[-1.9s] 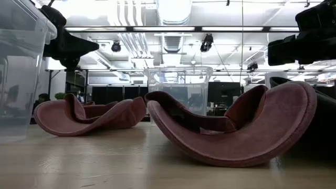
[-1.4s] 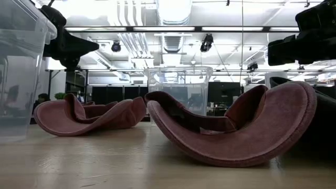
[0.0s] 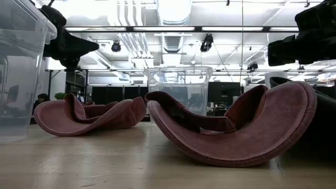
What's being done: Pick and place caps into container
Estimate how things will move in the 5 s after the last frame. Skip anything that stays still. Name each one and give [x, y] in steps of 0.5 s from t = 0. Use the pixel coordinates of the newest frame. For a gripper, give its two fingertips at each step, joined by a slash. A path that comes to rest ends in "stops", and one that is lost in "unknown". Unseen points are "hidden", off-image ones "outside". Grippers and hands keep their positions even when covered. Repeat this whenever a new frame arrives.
robot's right gripper: [269, 50]/[269, 50] [268, 37]/[268, 37] [275, 30]/[275, 30] [259, 62]/[258, 69] [259, 53]/[262, 67] [301, 69]/[309, 74] [329, 89]/[335, 88] outside outside outside outside

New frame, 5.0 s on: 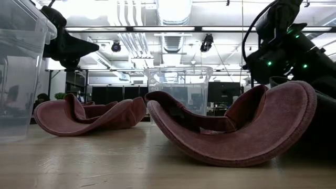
olive green cap: hidden [268, 110] [258, 111] [258, 111] [255, 111] [251, 110] [246, 109] [244, 109] stops
robot's right gripper: outside [300, 118]/[308, 118] [287, 102]/[298, 102] [302, 109]/[314, 106] [285, 111]/[296, 110] [288, 117]/[301, 116] [282, 120]/[291, 120] [283, 118]/[283, 118] [281, 96]/[281, 96] [285, 106]/[297, 112] [276, 116]/[291, 123]

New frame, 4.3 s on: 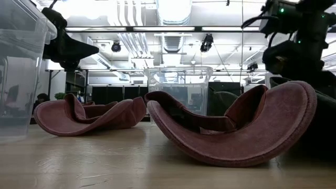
olive green cap: [243, 109] [243, 109] [242, 109] [244, 108] [251, 98] [246, 73] [227, 42] [194, 37] [176, 56] [174, 70] [172, 84]
clear plastic container: [178, 95] [178, 95] [178, 95] [178, 95] [174, 95] [173, 94] stops
robot's right gripper: [290, 104]/[295, 107] [284, 117]/[301, 122] [272, 118]/[284, 123] [279, 121]/[279, 121] [307, 97]/[307, 97] [283, 58]/[283, 58] [251, 34]/[251, 34] [211, 37]/[211, 37] [196, 54]/[196, 55] [194, 62]/[194, 62] [194, 61]/[196, 64]

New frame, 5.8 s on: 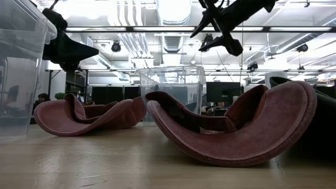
dark green cap: [311, 118] [311, 118] [311, 118] [311, 118] [311, 118] [311, 118] [311, 118] [311, 118] [311, 117] [311, 112] [302, 94]
robot's left gripper: [97, 52]/[97, 52] [97, 52]/[97, 52] [97, 52]/[97, 52] [97, 52]/[97, 52] [97, 51]/[97, 51] [97, 50]/[97, 50] [97, 51]/[97, 51] [97, 51]/[97, 51] [97, 51]/[97, 51] [97, 49]/[97, 49] [97, 44]/[97, 44]
robot's right gripper: [191, 38]/[198, 50] [203, 27]/[210, 41] [218, 10]/[221, 28] outside/[268, 22] [293, 58]/[296, 68] [317, 92]/[321, 98] [310, 108]/[314, 114] [301, 119]/[305, 125] [303, 135]/[307, 140] [303, 128]/[303, 128] [285, 84]/[285, 84]

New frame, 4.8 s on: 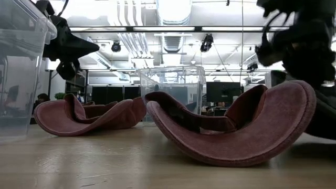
dark green cap: [310, 106] [290, 75] [267, 48] [239, 37] [237, 32] [234, 30] [229, 28] [223, 25] [216, 17] [188, 16] [176, 39]
robot's left gripper: [97, 48]/[97, 48] [98, 39]/[97, 37] [104, 26]/[102, 21] [128, 16]/[128, 11] [164, 13]/[165, 10] [185, 16]/[186, 13] [193, 18]/[195, 17] [192, 21]/[195, 20] [189, 21]/[189, 21] [164, 20]/[164, 20] [155, 39]/[155, 39]
robot's right gripper: [299, 108]/[299, 108] [272, 57]/[272, 57] [250, 17]/[250, 17] outside outside outside outside outside outside outside outside

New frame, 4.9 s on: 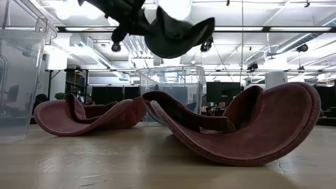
dark green cap: [176, 36] [178, 54] [178, 62] [175, 79] [172, 93] [172, 93] [172, 93] [172, 93] [172, 93] [172, 93] hidden
dusty pink cap: [238, 126] [238, 126] [238, 126] [238, 126] [238, 126] [238, 126] [238, 126] [238, 126] [237, 126] [226, 121] [195, 103]
robot's left gripper: [156, 35]/[156, 35] [156, 55]/[157, 55] [156, 60]/[157, 59] [156, 64]/[161, 56] [155, 59]/[160, 50] [161, 48]/[165, 39] [162, 35]/[165, 24] stops
robot's right gripper: outside outside outside outside outside/[217, 3] outside/[220, 4] [244, 17]/[249, 33] [262, 43]/[271, 63] [261, 67]/[271, 91] [257, 103]/[262, 116] [245, 89]/[245, 90]

